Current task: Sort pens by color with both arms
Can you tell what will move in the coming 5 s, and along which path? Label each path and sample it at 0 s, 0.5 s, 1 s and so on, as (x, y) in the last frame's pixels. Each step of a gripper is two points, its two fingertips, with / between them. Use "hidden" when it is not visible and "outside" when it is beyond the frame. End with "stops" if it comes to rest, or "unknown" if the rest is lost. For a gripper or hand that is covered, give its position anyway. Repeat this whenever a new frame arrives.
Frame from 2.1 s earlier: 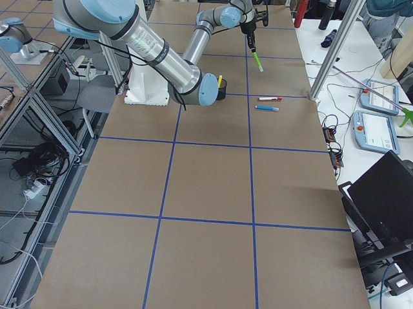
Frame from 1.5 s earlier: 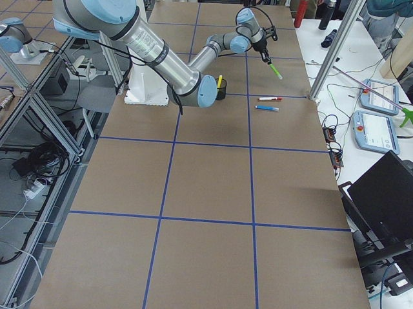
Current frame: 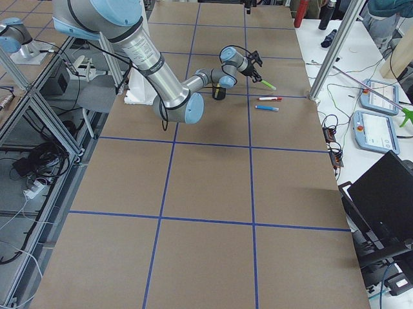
green highlighter pen: (267, 84) (266, 91) (264, 97) stops
robot's left gripper: (253, 8)/(247, 14) (253, 8)/(247, 14) (249, 12)/(245, 18) (243, 21)/(239, 28) (240, 30)/(237, 37) (243, 48)/(240, 57) (231, 63)/(226, 72) (223, 69)/(219, 77) (223, 72)/(219, 79) stops
robot's right gripper: (261, 78)/(261, 80) (264, 72)/(268, 81) (273, 67)/(277, 79) (276, 68)/(278, 80) (270, 76)/(273, 86) (266, 89)/(273, 100) (262, 97)/(271, 109) (260, 100)/(269, 112) stops

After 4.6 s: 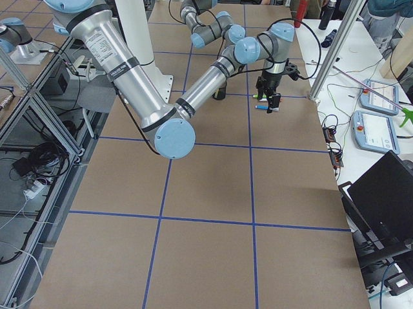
robot's left gripper: (223, 74)/(219, 81) (221, 75)/(218, 82) (220, 76)/(217, 82) (220, 76)/(217, 82) (219, 77)/(217, 81) (219, 77)/(217, 81) (219, 77)/(217, 80) (218, 76)/(217, 78) (216, 68)/(214, 70) (220, 55)/(219, 56) (233, 49)/(233, 50)

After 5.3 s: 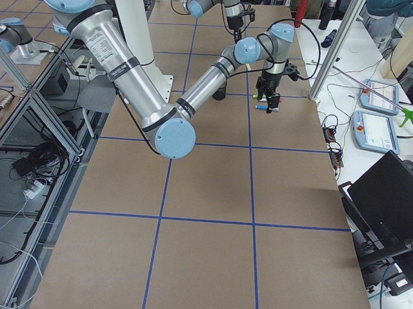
robot's left gripper: (245, 54)/(245, 55) (263, 62)/(264, 63) (275, 70)/(276, 71) (273, 78)/(273, 80) (264, 82)/(264, 84) (262, 82)/(262, 84) (261, 80)/(261, 85) (259, 70)/(259, 78) (257, 37)/(253, 46) (258, 10)/(252, 17) outside/(249, 1)
robot's right gripper: (259, 100)/(268, 113) (260, 101)/(268, 113) (263, 102)/(272, 115) (265, 103)/(273, 115) (265, 103)/(273, 115) (265, 103)/(273, 115) (265, 103)/(273, 116) (269, 106)/(277, 119) (271, 127)/(279, 142) (260, 161)/(269, 181) (241, 192)/(247, 215)

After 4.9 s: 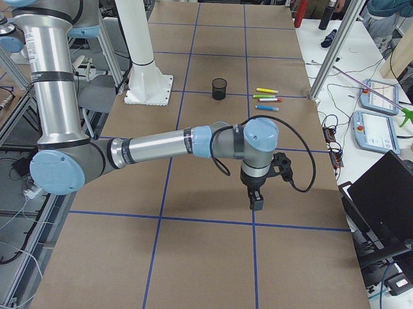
robot's left gripper: outside/(251, 2) outside outside outside stops
robot's right gripper: (244, 187)/(250, 211) (238, 197)/(241, 221) (246, 187)/(248, 210) (247, 183)/(250, 205) stops

